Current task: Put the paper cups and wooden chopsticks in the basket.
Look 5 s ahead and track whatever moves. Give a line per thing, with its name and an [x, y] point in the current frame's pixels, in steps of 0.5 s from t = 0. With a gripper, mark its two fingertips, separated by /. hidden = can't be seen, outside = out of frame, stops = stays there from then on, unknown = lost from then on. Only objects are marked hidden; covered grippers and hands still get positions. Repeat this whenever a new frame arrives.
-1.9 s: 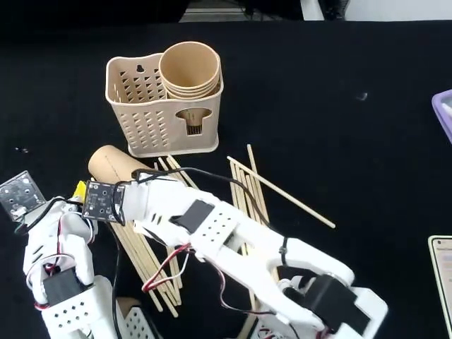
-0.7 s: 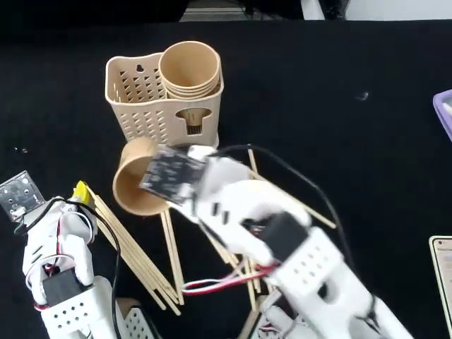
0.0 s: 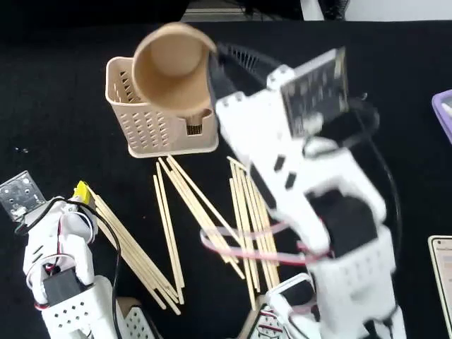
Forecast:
brown paper cup: [175, 69] [180, 54] [178, 54] [189, 71] stops
wooden chopstick: [281, 191] [281, 191] [281, 191] [281, 191] [281, 191] [281, 191] [281, 191] [281, 192] [285, 193] [295, 184] [275, 171]
wooden chopstick: [262, 205] [262, 205] [262, 205] [262, 205] [262, 205] [262, 205] [262, 205] [266, 203] [278, 198] [296, 185] [276, 172]
right gripper: [210, 55]/[216, 47] [201, 42]/[207, 33] [197, 42]/[204, 34] [201, 44]/[210, 31] [218, 72]/[237, 65] [232, 126]/[253, 116] [247, 179]/[270, 167] [251, 180]/[268, 170] [262, 179]/[273, 172] [277, 166]/[284, 160] [253, 151]/[261, 145]

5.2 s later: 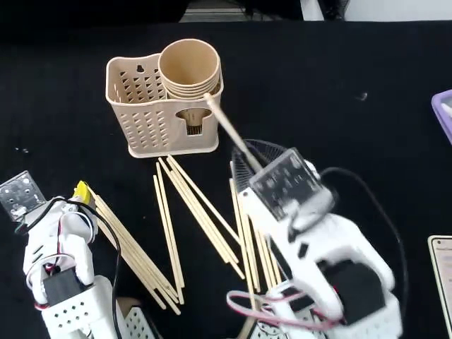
wooden chopstick: [258, 167] [179, 106] [130, 63] [121, 57] [130, 72] [137, 83] stops
wooden chopstick: [260, 167] [181, 106] [130, 64] [119, 59] [122, 75] [125, 86] stops
left gripper: [76, 189]/[82, 182] [76, 189]/[82, 182] [76, 189]/[82, 182] [76, 189]/[82, 182] [76, 189]/[82, 182] [76, 189]/[82, 182] [75, 190]/[83, 183] [74, 190]/[84, 183] [80, 200]/[104, 189] [88, 213]/[128, 199] [87, 219]/[118, 205]
right gripper: [234, 147]/[244, 140] [158, 86]/[170, 77] [104, 31]/[115, 23] [96, 28]/[107, 20] [119, 55]/[135, 43] [175, 132]/[193, 120] [225, 180]/[243, 172] [258, 187]/[276, 180] [272, 189]/[290, 184] stops

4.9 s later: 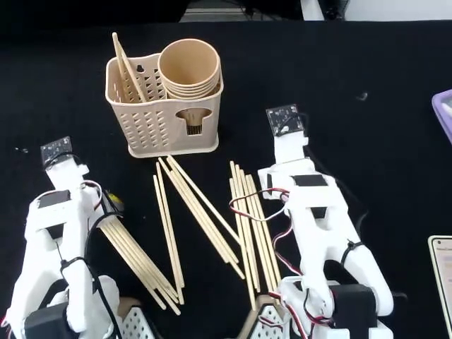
wooden chopstick: [130, 246] [130, 246] [121, 236] [124, 242] [124, 242] [124, 242] [124, 242] [117, 231] [108, 218] [102, 207] [108, 206]
wooden chopstick: [121, 242] [117, 239] [111, 235] [111, 237] [111, 237] [111, 237] [111, 237] [110, 235] [109, 232] [109, 230] [112, 228]
wooden chopstick: [131, 240] [131, 240] [129, 226] [127, 237] [127, 237] [127, 237] [127, 237] [126, 226] [125, 213] [124, 202] [126, 201]
wooden chopstick: [133, 259] [134, 259] [136, 259] [136, 262] [136, 262] [136, 262] [136, 262] [133, 257] [130, 252] [127, 247] [128, 247]
wooden chopstick: [124, 254] [121, 256] [119, 256] [120, 259] [120, 259] [120, 259] [121, 259] [110, 250] [97, 239] [86, 229] [79, 227]
wooden chopstick: [135, 249] [133, 249] [131, 249] [131, 247] [131, 247] [131, 247] [131, 247] [120, 239] [106, 229] [95, 221] [96, 222]
left gripper: [86, 219]/[120, 205] [90, 218]/[112, 203] [83, 206]/[97, 191] [78, 205]/[88, 195] [65, 182]/[78, 172] [77, 214]/[107, 195] [84, 231]/[118, 209] [85, 219]/[112, 201] [85, 200]/[104, 187] [86, 185]/[99, 176] [90, 186]/[108, 173]

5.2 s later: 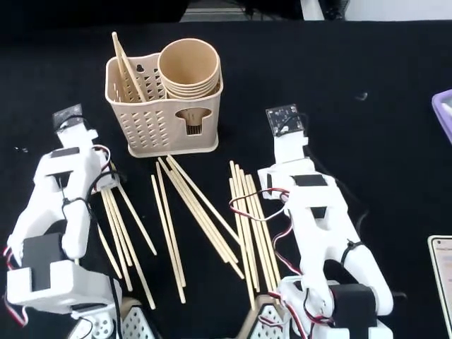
wooden chopstick: [111, 205] [109, 203] [107, 201] [101, 189] [90, 172] [74, 147] [57, 99] [60, 58] [72, 24] [117, 53] [131, 85]
wooden chopstick: [113, 227] [112, 224] [112, 222] [107, 210] [98, 193] [82, 167] [63, 112] [63, 65] [75, 30] [113, 67] [136, 113]
left gripper: [92, 186]/[112, 172] [93, 184]/[109, 173] [94, 182]/[106, 174] [90, 169]/[99, 163] [79, 147]/[87, 143] [59, 117]/[68, 112] [33, 68]/[45, 62] [29, 29]/[41, 25] [37, 0]/[48, 0] [85, 0]/[95, 0] [95, 25]/[117, 20]

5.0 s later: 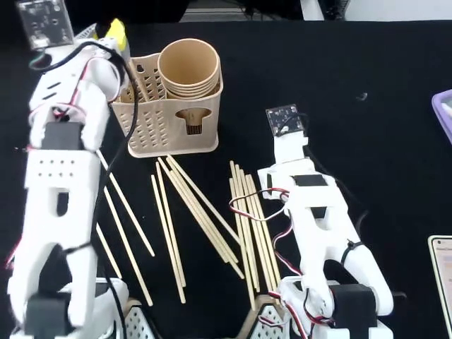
wooden chopstick: [267, 239] [267, 239] [268, 239] [269, 238] [269, 237] [269, 236] [274, 232] [279, 228] [285, 214] [280, 185] [225, 106]
wooden chopstick: [262, 239] [262, 239] [262, 239] [263, 239] [264, 238] [265, 237] [268, 234] [271, 232] [280, 216] [276, 184] [217, 105]
left gripper: [95, 25]/[117, 20] [67, 109]/[85, 102] [69, 171]/[84, 164] [76, 181]/[90, 175] [85, 185]/[98, 178] [95, 189]/[106, 182] [95, 189]/[106, 182] [95, 189]/[106, 182] [95, 189]/[106, 182] [95, 189]/[106, 182] [96, 186]/[107, 179]
right gripper: [272, 189]/[290, 184] [261, 194]/[280, 187] [252, 197]/[271, 188] [251, 195]/[269, 187] [252, 194]/[269, 186] [253, 192]/[268, 185] [253, 190]/[267, 184] [254, 188]/[266, 183] [261, 171]/[273, 166] [259, 141]/[272, 136] [213, 79]/[234, 71]

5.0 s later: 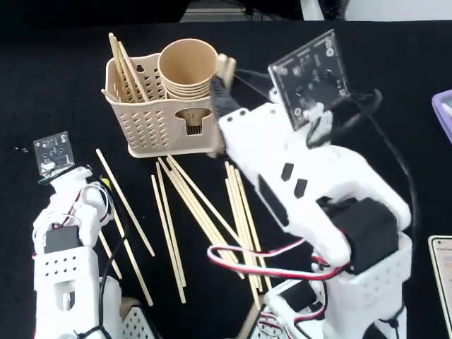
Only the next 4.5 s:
wooden chopstick: [225, 106] [172, 73] [147, 64] [156, 109] [157, 114] stops
wooden chopstick: [217, 105] [168, 68] [143, 62] [145, 86] stops
wooden chopstick: [242, 225] [242, 225] [242, 225] [242, 225] [242, 225] [243, 224] [244, 224] [247, 224] [257, 219] [259, 218]
wooden chopstick: [246, 228] [246, 228] [246, 228] [246, 228] [246, 228] [247, 228] [249, 228] [251, 227] [262, 226] [264, 225]
wooden chopstick: [254, 232] [254, 232] [254, 232] [254, 232] [254, 232] [254, 232] [255, 232] [256, 232] [267, 231] [269, 230]
right gripper: [213, 79]/[234, 71] [166, 42]/[188, 37] [134, 35]/[150, 30] [171, 88]/[196, 72] [212, 194]/[233, 181] [225, 215]/[244, 205] [231, 212]/[249, 203] [239, 208]/[254, 201] [252, 196]/[266, 191] [254, 192]/[271, 187]

